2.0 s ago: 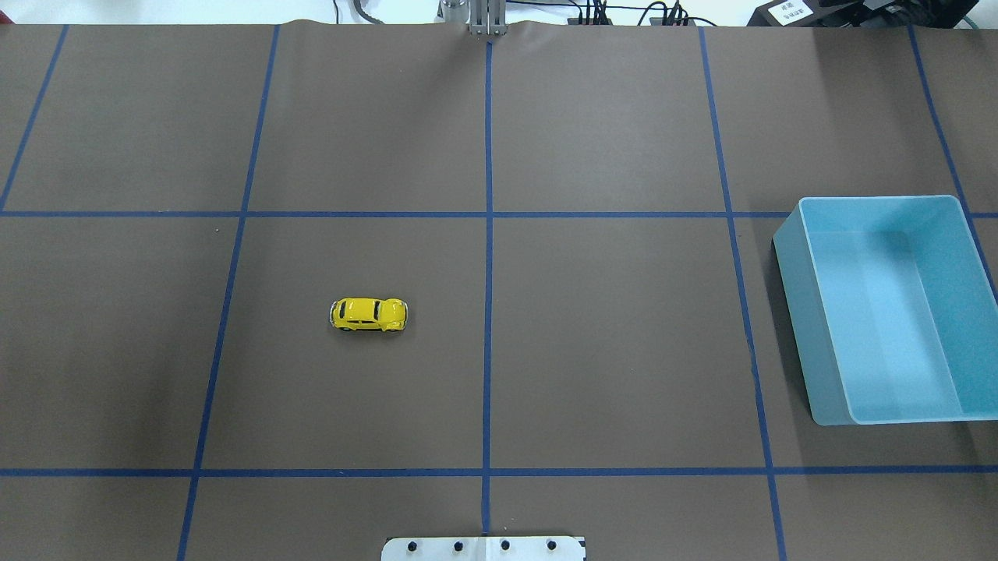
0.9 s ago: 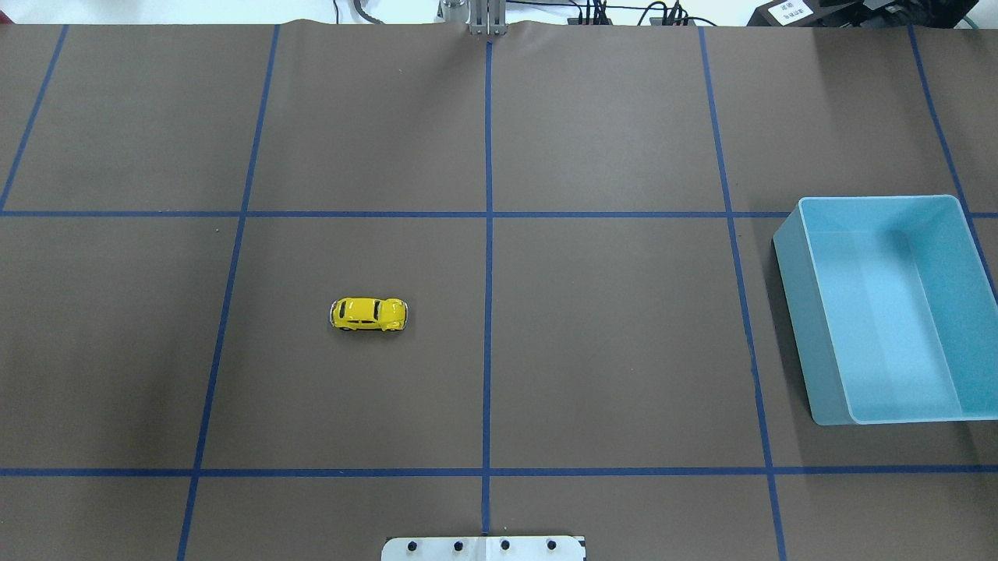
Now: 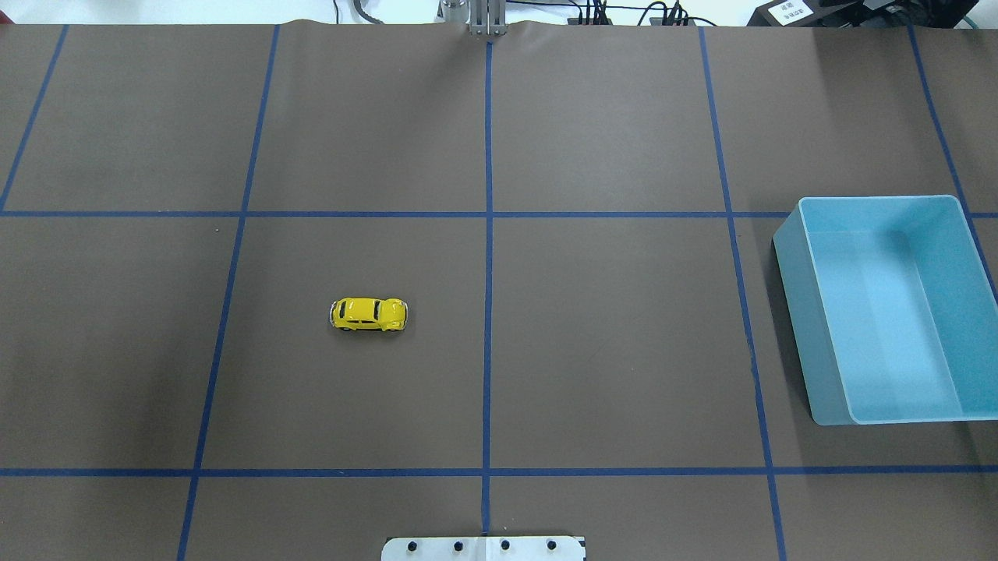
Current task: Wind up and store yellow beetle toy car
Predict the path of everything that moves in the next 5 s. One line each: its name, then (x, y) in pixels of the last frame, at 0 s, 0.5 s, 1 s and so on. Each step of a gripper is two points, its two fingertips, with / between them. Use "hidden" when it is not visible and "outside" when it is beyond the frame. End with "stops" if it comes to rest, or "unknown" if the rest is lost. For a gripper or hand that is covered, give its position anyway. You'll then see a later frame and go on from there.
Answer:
robot's left gripper: outside outside outside outside (180, 133)/(230, 167) (302, 196)/(335, 246) (348, 232)/(367, 287) (361, 266)/(376, 318) (371, 280)/(385, 332) stops

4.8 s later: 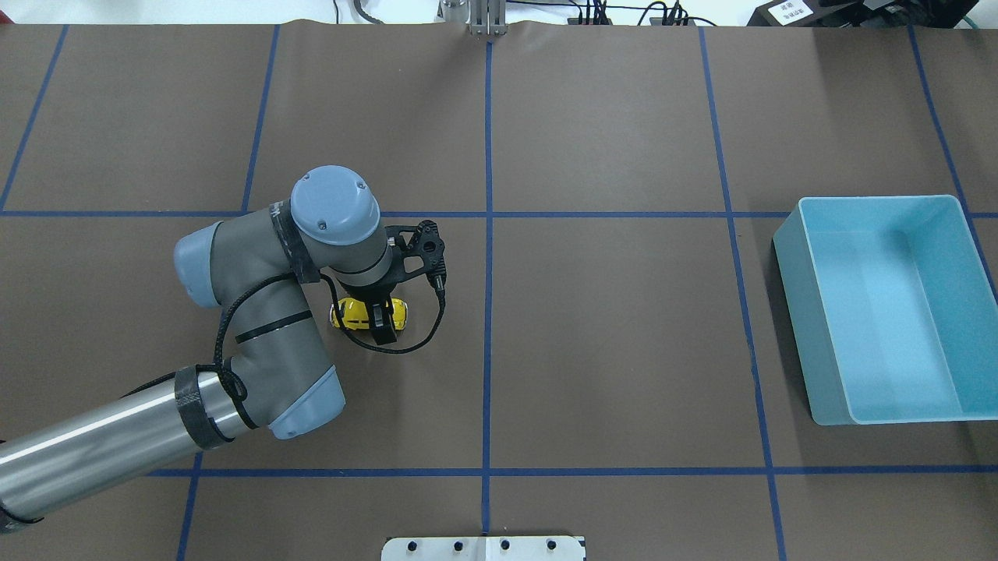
yellow beetle toy car: (370, 315) (368, 314) (367, 314) (367, 313) (368, 312) (369, 311) (375, 305) (383, 297) (394, 293) (400, 292) (402, 291)
robot's left gripper: (377, 279)/(385, 332) (377, 284)/(384, 330) (380, 290)/(386, 326) (378, 291)/(384, 328) (377, 295)/(382, 327) (376, 310)/(377, 316) (385, 308)/(386, 314) (393, 297)/(393, 303) (402, 293)/(402, 299) (410, 291)/(410, 297) (410, 292)/(411, 297)

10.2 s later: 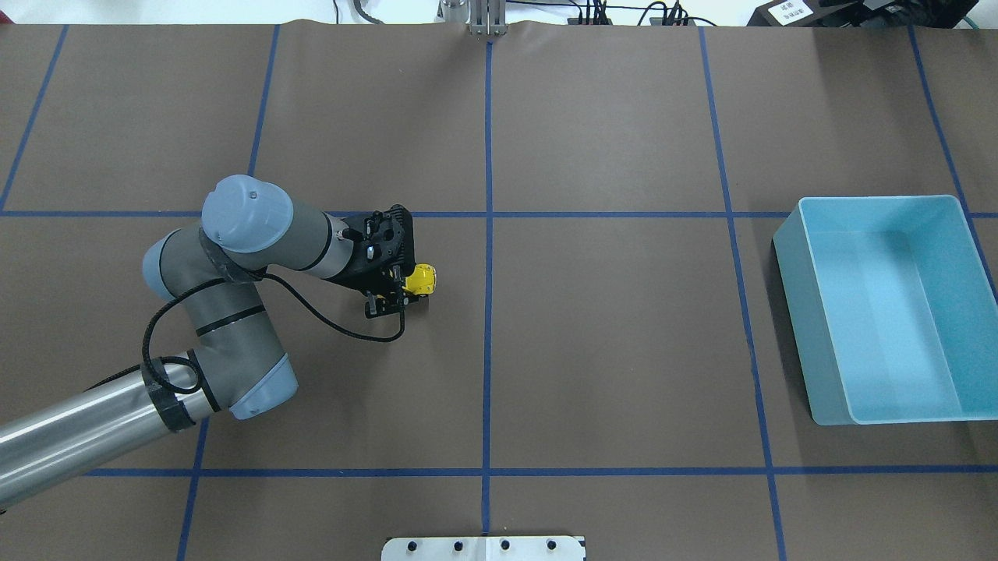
yellow beetle toy car: (399, 280) (391, 283) (381, 285) (369, 286) (361, 287) (354, 288) (354, 288) (430, 288) (534, 288) (574, 288) (574, 288)
robot's left gripper: (411, 282)/(412, 288) (404, 284)/(404, 290) (393, 286)/(393, 292) (381, 289)/(381, 294) (372, 289)/(373, 294) (364, 290)/(364, 296) (358, 283)/(358, 299) (347, 264)/(346, 317) (346, 259)/(346, 312) (329, 252)/(330, 306) (254, 212)/(268, 262)

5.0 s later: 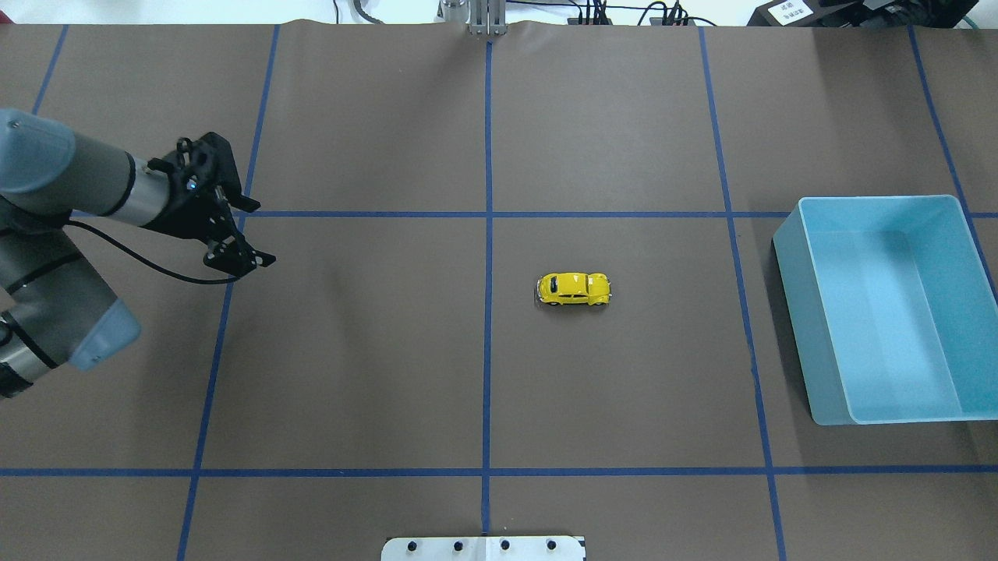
robot's left gripper: (258, 215)/(271, 265) (130, 163)/(159, 204) outside/(20, 199) outside outside outside outside outside outside outside outside
robot's right gripper: outside outside outside outside (963, 189)/outside (898, 194)/(943, 166) (791, 246)/(823, 208) (681, 269)/(706, 223) (607, 296)/(628, 243) (591, 289)/(603, 234) (573, 286)/(583, 234)

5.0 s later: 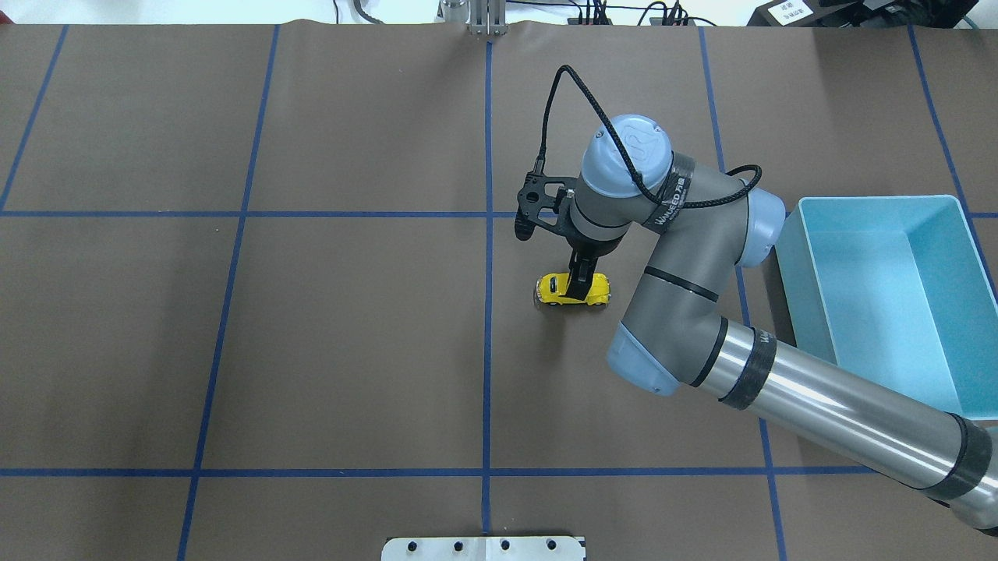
yellow beetle toy car: (574, 288) (573, 289) (573, 289) (576, 290) (659, 281) (743, 273) (845, 282) (899, 298) (911, 308) (907, 314) (902, 314)
robot's right gripper: (573, 286)/(584, 233) (566, 296)/(574, 243) (564, 313)/(571, 260) (567, 313)/(572, 269) (584, 297)/(587, 270) (702, 284)/(704, 253) (872, 295)/(870, 263) (912, 311)/(907, 282) (912, 320)/(907, 292) (908, 326)/(903, 299) (908, 337)/(897, 287)

